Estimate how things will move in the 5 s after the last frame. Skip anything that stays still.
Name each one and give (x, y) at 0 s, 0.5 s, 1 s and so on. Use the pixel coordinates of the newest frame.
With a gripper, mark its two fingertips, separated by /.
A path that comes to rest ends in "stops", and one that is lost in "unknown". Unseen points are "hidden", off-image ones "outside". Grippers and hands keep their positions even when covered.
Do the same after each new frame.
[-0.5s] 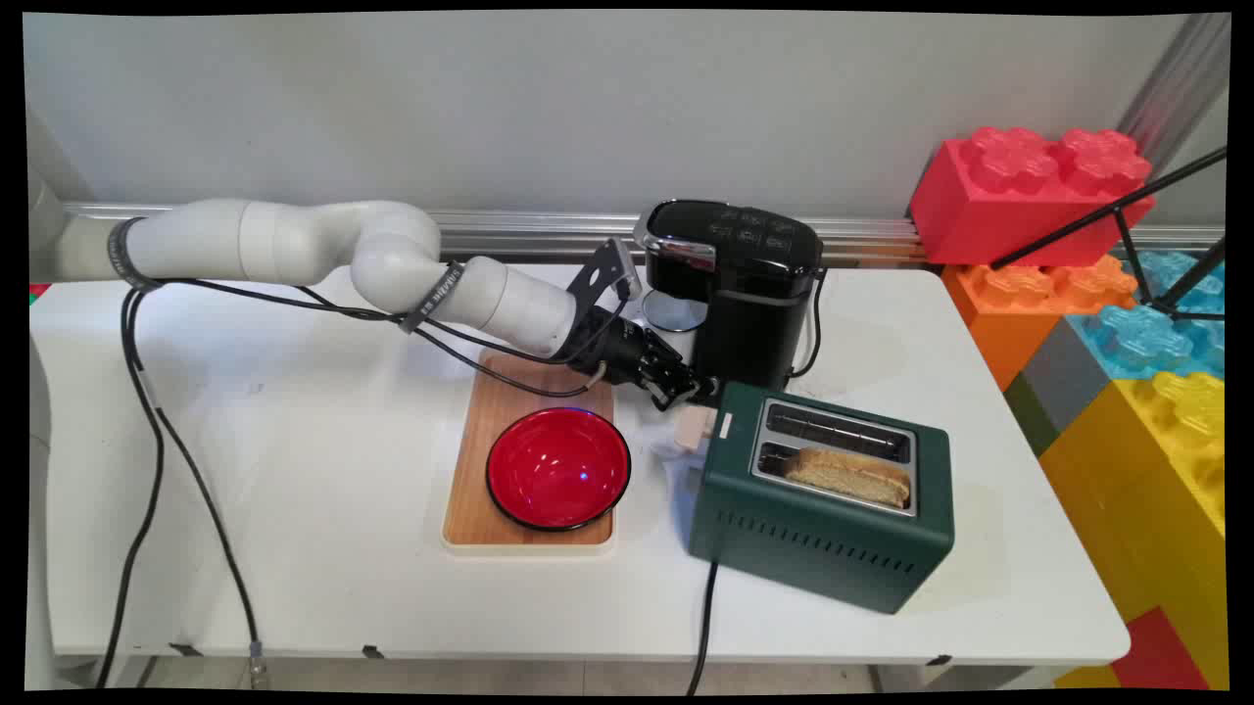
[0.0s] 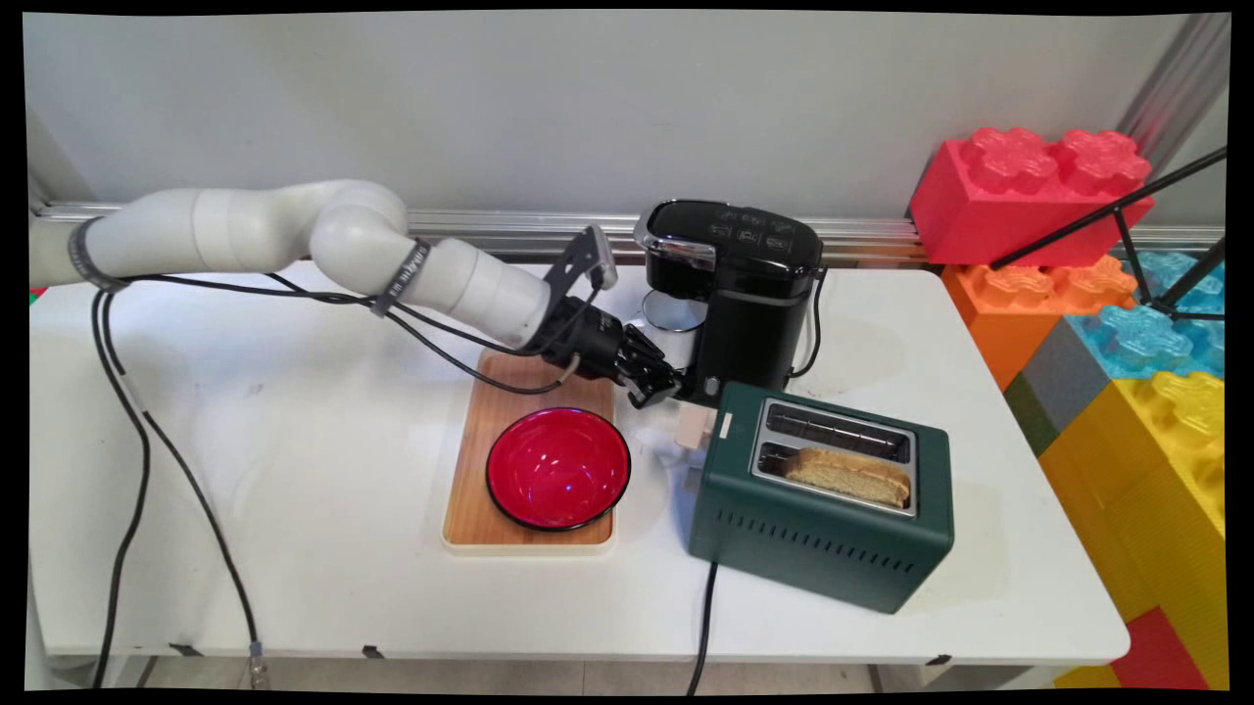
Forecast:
robot gripper: (684, 380)/(680, 390) (683, 380)/(677, 389) (682, 380)/(675, 388) (680, 386)/(671, 394) (678, 402)/(667, 409) (683, 414)/(670, 420) (687, 419)/(675, 426) (696, 420)/(682, 427) (701, 423)/(687, 429) (700, 431)/(686, 437) (699, 441)/(686, 447)

